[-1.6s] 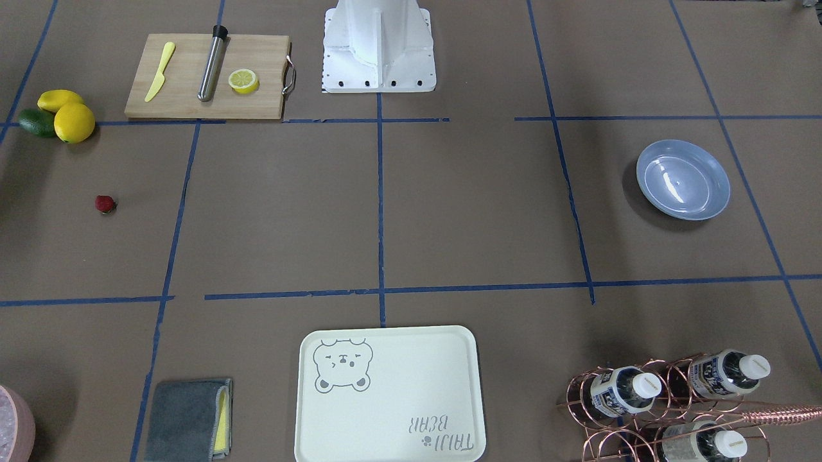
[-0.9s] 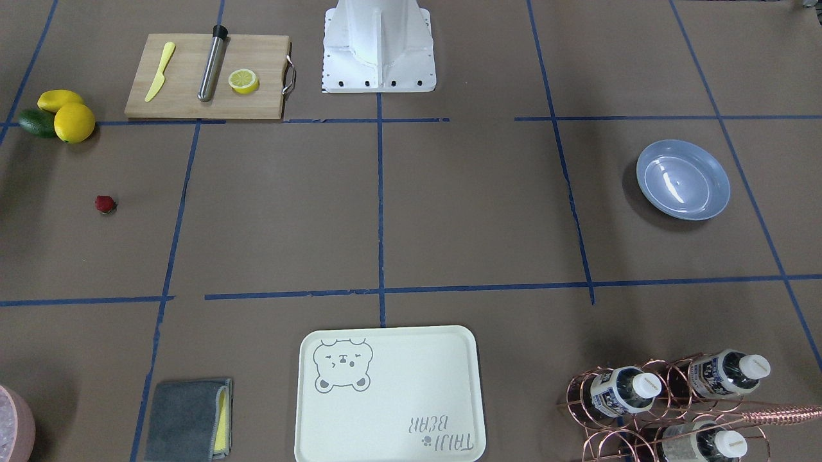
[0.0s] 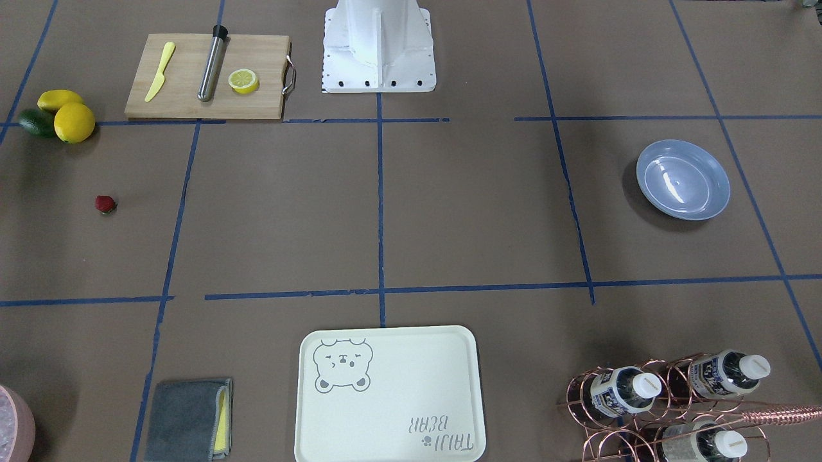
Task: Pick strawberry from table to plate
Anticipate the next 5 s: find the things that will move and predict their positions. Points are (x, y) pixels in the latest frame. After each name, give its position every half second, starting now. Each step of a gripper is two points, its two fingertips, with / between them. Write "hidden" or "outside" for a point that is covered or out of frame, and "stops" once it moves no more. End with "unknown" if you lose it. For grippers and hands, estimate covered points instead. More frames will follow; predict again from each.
blue plate: (683, 180) (683, 180) (683, 180) (683, 180) (683, 180) (683, 180) (683, 180) (667, 180) (608, 179) (550, 179) (434, 183)
robot's left gripper: outside outside outside (820, 215)/(770, 195) (786, 214)/(755, 205) (756, 200)/(730, 192) (742, 198)/(717, 188) (732, 196)/(717, 191) (713, 195)/(711, 194) (635, 194)/(634, 194) (479, 200)/(477, 200)

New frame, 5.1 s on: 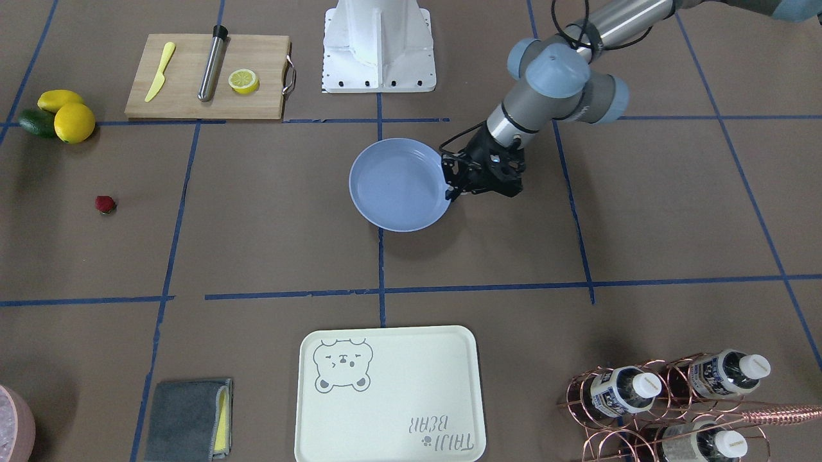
blue plate: (401, 185) (382, 188) (374, 190) stops
robot's left gripper: (452, 199)/(451, 199) (423, 200)/(421, 200) (423, 201)/(421, 200) (429, 203)/(421, 200) (488, 223)/(447, 207) (676, 253)/(620, 234) outside outside outside outside outside
robot's right gripper: outside outside outside outside outside outside outside (19, 189)/outside (83, 184)/(31, 195) (131, 193)/(85, 201) (126, 201)/(85, 207)

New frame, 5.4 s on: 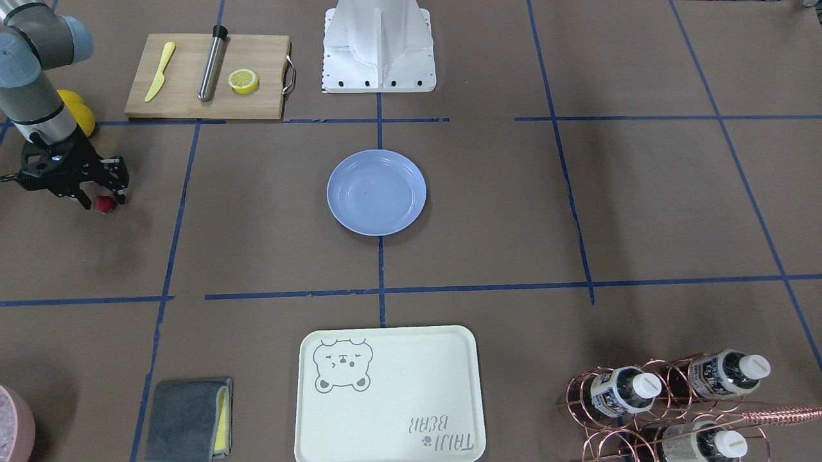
red strawberry: (105, 204) (182, 203) (259, 202) (321, 196) (374, 187) stops
robot's right gripper: (122, 203)/(91, 208) (143, 212)/(127, 215) (250, 216)/(234, 219) (358, 192)/(342, 193) (386, 189)/(371, 189) (383, 197)/(368, 196) (383, 198)/(368, 198) (384, 196)/(369, 195) (395, 192)/(360, 192) (362, 216)/(314, 218) (150, 261)/(88, 273)

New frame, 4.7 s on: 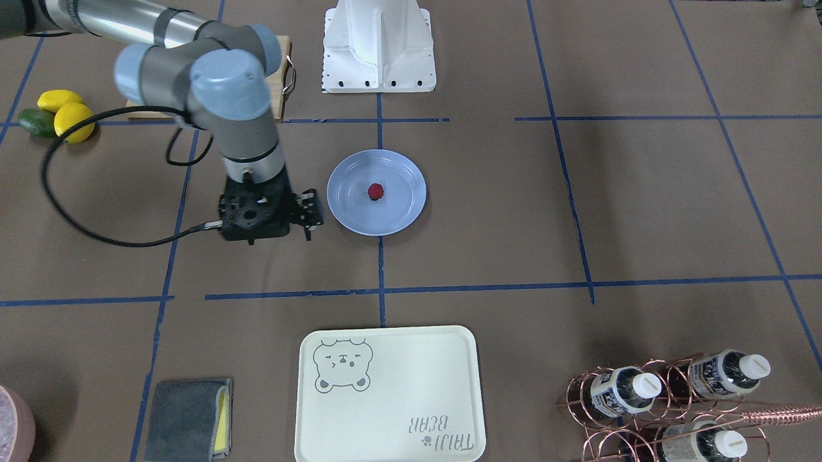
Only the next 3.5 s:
robot's right gripper: (307, 237)/(255, 241) (50, 258)/outside outside outside stops

